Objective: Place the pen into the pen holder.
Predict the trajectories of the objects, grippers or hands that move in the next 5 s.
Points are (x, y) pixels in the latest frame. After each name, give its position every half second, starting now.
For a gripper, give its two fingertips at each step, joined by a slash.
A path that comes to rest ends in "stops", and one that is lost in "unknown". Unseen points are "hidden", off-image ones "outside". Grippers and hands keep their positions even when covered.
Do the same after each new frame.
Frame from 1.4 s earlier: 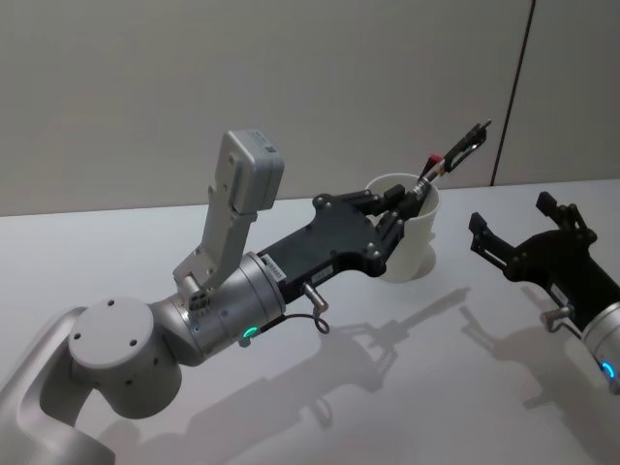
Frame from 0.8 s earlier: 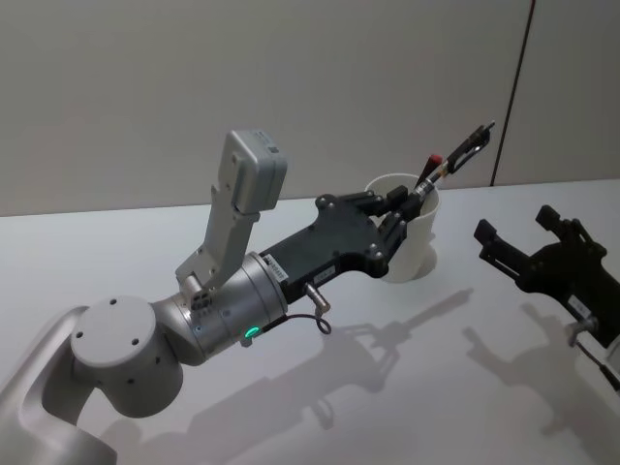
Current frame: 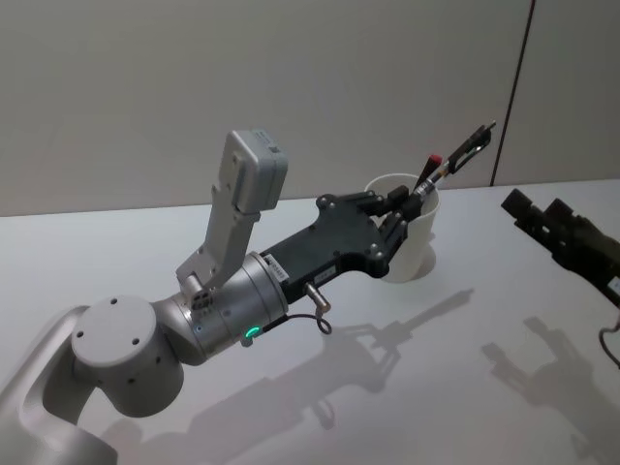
robot's right gripper: (512, 195)/(552, 203) (523, 155)/(545, 182) (495, 142)/(517, 177) (463, 147)/(490, 181) (450, 141)/(477, 175) (437, 134)/(463, 168) (428, 129)/(454, 164) (427, 129)/(453, 164) (438, 122)/(462, 158) (436, 111)/(459, 147) (440, 114)/(463, 150)

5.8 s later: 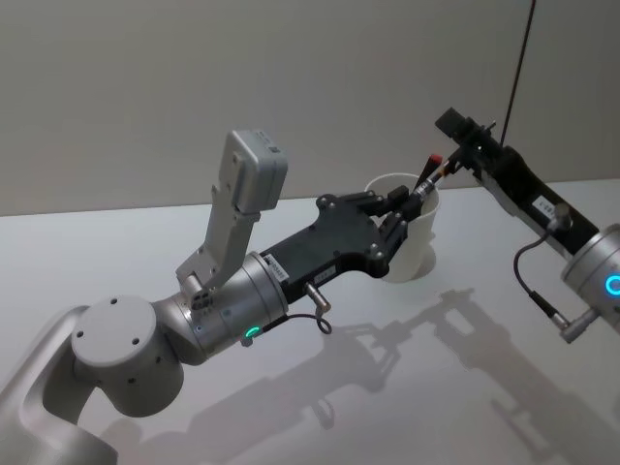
black ballpoint pen: (438, 174) (436, 171) (435, 170) (434, 170) (435, 169) (439, 167) (467, 150) (469, 133) (464, 117) (454, 111) (429, 141)
robot's left gripper: (407, 198)/(416, 205) (407, 198)/(416, 205) (408, 198)/(416, 205) (405, 194)/(421, 208) (394, 182)/(437, 220) (388, 178)/(442, 225) stops
robot's right gripper: (447, 115)/(465, 146) (453, 124)/(462, 139) (459, 130)/(462, 136) (458, 130)/(461, 135) (458, 130)/(462, 136) (463, 126)/(467, 132) (493, 108)/(498, 113) (512, 78)/(519, 80) (494, 57)/(502, 56) (457, 74)/(465, 72) (424, 109)/(433, 106)

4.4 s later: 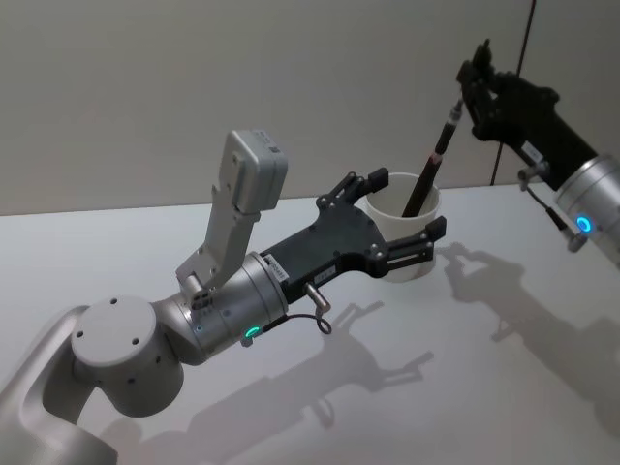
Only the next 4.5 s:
black ballpoint pen: (459, 105) (434, 135) (419, 176) (419, 212) stops
robot's left gripper: (388, 178)/(442, 225) (388, 178)/(442, 225) (388, 178)/(442, 225) (388, 178)/(442, 225) (388, 178)/(442, 225) (388, 178)/(442, 225) (377, 176)/(432, 222) (334, 172)/(392, 212) (288, 167)/(349, 202) (258, 163)/(320, 195)
robot's right gripper: (464, 69)/(473, 66) (430, 102)/(438, 98) (412, 130)/(421, 125) (392, 144)/(425, 127) (387, 147)/(439, 121) (422, 136)/(476, 114) (442, 141)/(498, 120) (453, 174)/(513, 153) (472, 207)/(536, 186) (477, 215)/(542, 194)

